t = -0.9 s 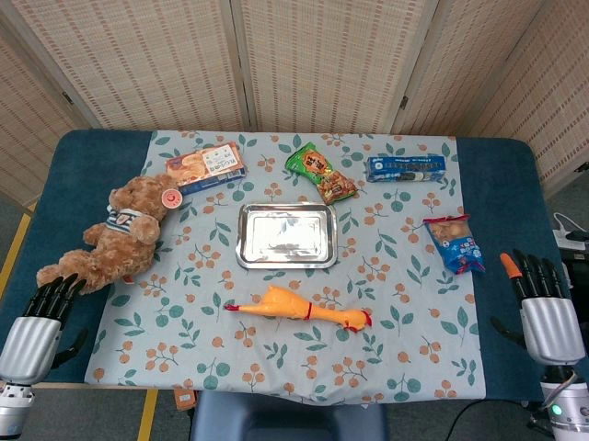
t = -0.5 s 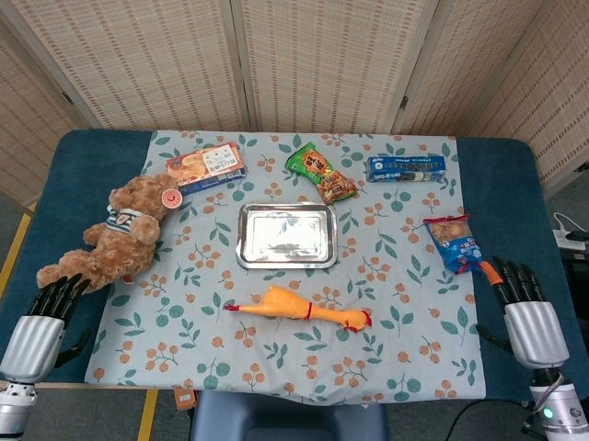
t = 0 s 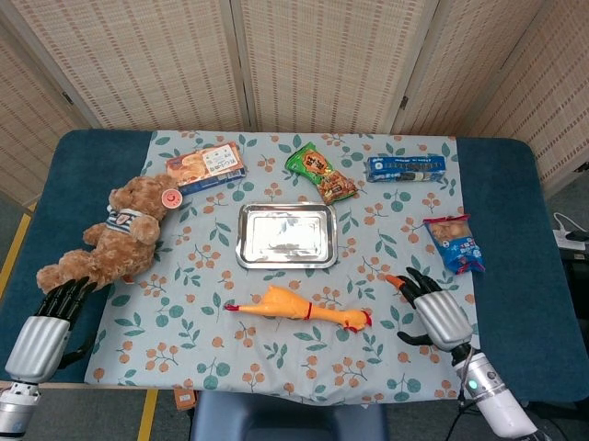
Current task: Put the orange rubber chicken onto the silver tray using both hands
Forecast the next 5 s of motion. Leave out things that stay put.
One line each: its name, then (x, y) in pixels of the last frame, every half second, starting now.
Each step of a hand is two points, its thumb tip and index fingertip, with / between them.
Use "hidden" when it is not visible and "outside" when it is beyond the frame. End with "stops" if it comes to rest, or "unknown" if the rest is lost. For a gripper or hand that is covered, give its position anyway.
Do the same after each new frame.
orange rubber chicken: (299, 308) (299, 308) (299, 308) (298, 310) (300, 308) (311, 301) (310, 293) (306, 290) (301, 289) (297, 289) (294, 287)
left robot hand: (96, 333)/(97, 283) (93, 332)/(93, 281) (88, 331)/(87, 279) (88, 331)/(86, 280) (99, 334)/(99, 284) (164, 329)/(171, 281) (223, 322)/(228, 271) (260, 316)/(264, 263) (273, 306)/(275, 254) (273, 303)/(276, 253) (268, 302)/(272, 259)
right robot hand: (399, 333)/(387, 277) (339, 324)/(331, 291) (325, 326)/(318, 299) (324, 324)/(321, 304) (331, 316)/(328, 296) (343, 309)/(341, 290) (341, 302)/(341, 284) (337, 300)/(338, 281) (331, 300)/(333, 282) (328, 297)/(329, 280) (328, 293)/(329, 278)

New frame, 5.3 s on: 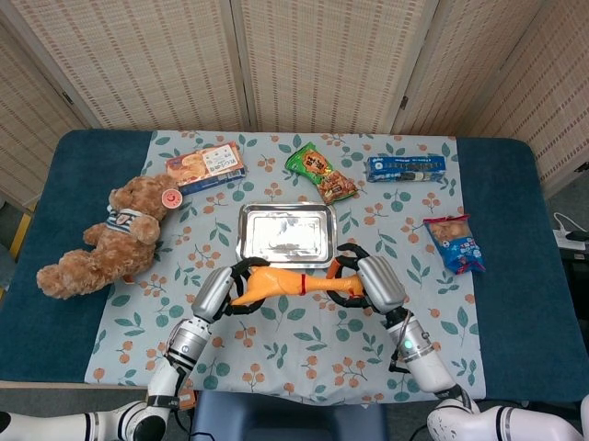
orange rubber chicken: (291, 284) (289, 283) (295, 291) (296, 291) (292, 288) (293, 287) (298, 291) (304, 279) (308, 252) (298, 238) (288, 243)
left robot hand: (263, 299)/(269, 263) (261, 297)/(266, 263) (268, 315)/(273, 269) (268, 318)/(274, 272) (259, 304)/(265, 271) (260, 304)/(265, 269) (267, 315)/(274, 268) (242, 304)/(246, 253) (197, 283)/(193, 232) (180, 279)/(176, 229) (176, 277)/(172, 228)
right robot hand: (328, 291)/(329, 277) (329, 291)/(331, 276) (334, 290)/(334, 276) (334, 291)/(335, 277) (332, 291)/(333, 277) (333, 291)/(335, 277) (337, 291)/(337, 277) (342, 281)/(342, 268) (344, 259)/(346, 246) (333, 249)/(336, 236) (320, 256)/(324, 234)

